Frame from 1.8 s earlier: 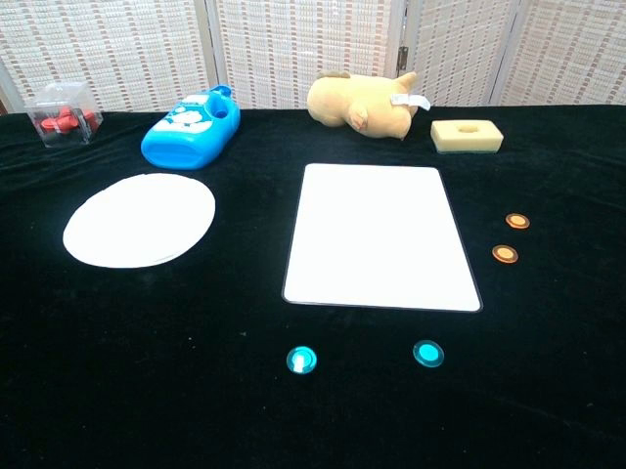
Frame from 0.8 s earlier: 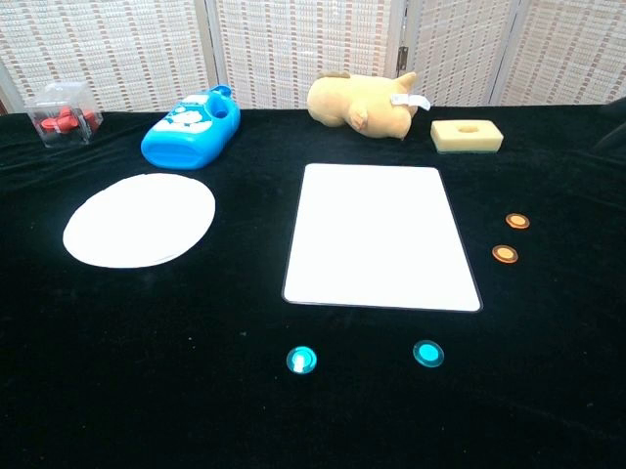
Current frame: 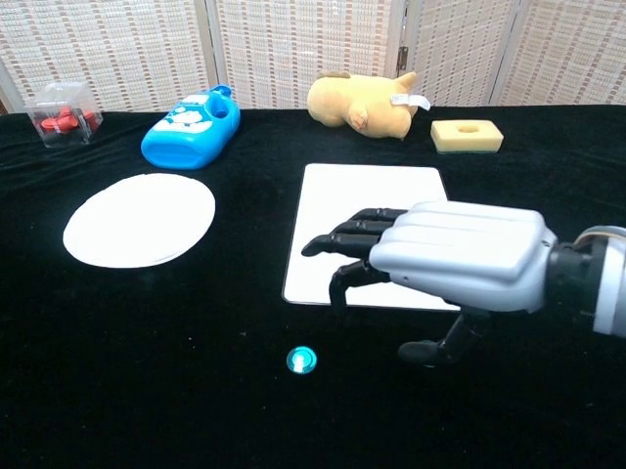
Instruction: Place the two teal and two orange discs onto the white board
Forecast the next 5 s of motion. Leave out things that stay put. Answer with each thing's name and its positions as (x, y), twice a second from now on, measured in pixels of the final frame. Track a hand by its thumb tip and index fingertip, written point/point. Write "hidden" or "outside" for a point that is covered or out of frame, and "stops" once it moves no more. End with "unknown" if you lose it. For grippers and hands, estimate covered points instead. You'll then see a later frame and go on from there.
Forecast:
teal disc: (301, 360) (301, 360) (301, 360) (301, 358) (302, 329) (308, 289) (314, 262) stops
five-fingered robot hand: (402, 352)/(341, 321) (350, 367)/(292, 335) (322, 375)/(273, 348) (313, 373)/(277, 352) (314, 342)/(285, 323) (322, 296)/(294, 275) (335, 260)/(299, 228) (404, 297)/(353, 258) (452, 347)/(403, 319) (455, 365)/(413, 342) (445, 356)/(414, 338)

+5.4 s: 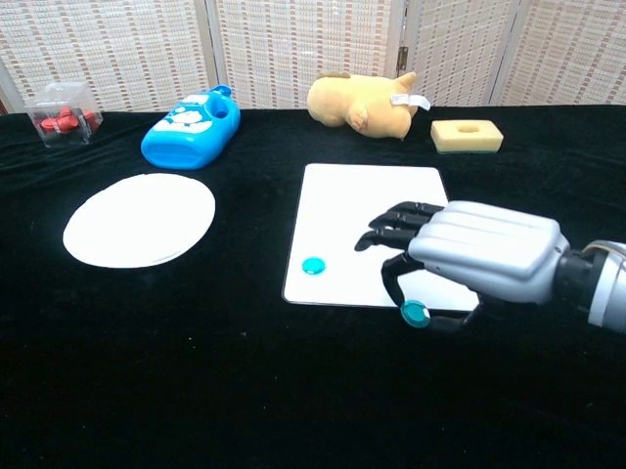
teal disc: (415, 314) (358, 261) (349, 260) (349, 262) (348, 268) stops
orange disc: hidden hidden hidden hidden (505, 254) (505, 254) (505, 254) (506, 255) (476, 239) (400, 213) (343, 212)
five-fingered robot hand: (430, 322)/(402, 304) (371, 273)/(346, 252) (362, 270)/(339, 250) (380, 256)/(352, 230) (466, 230)/(433, 198) (512, 249)/(484, 221) (522, 266)/(498, 241) (519, 265)/(498, 244) (487, 249)/(468, 228) (410, 224)/(394, 203) (352, 222)/(339, 203)

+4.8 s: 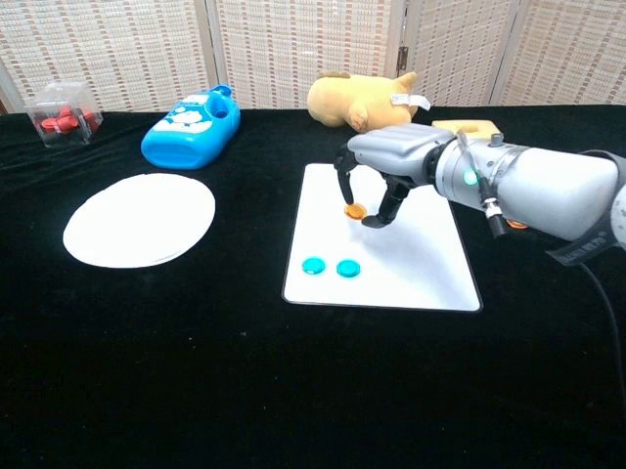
orange disc: (355, 211) (326, 213) (317, 228) stops
orange disc: (517, 221) hidden hidden (517, 221) (517, 221) (517, 221) (517, 221) (504, 218) (443, 210) (383, 213) (354, 220)
five-fingered robot hand: (364, 221)/(350, 202) (334, 223)/(322, 204) (331, 224)/(305, 194) (449, 184)/(424, 152) (516, 210)/(499, 188) (527, 229)/(512, 208) (526, 231)/(514, 212) (512, 227)/(500, 208) (451, 220)/(437, 200) (391, 223)/(378, 205) (362, 229)/(349, 212)

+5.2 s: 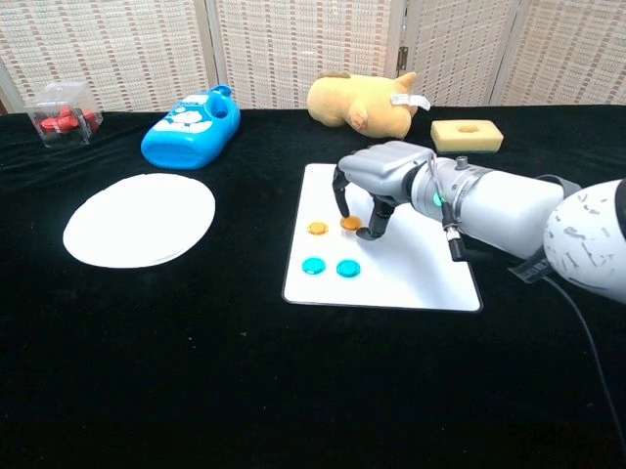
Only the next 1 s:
five-fingered robot hand: (359, 233)/(346, 215) (359, 230)/(332, 197) (441, 165)/(409, 96)

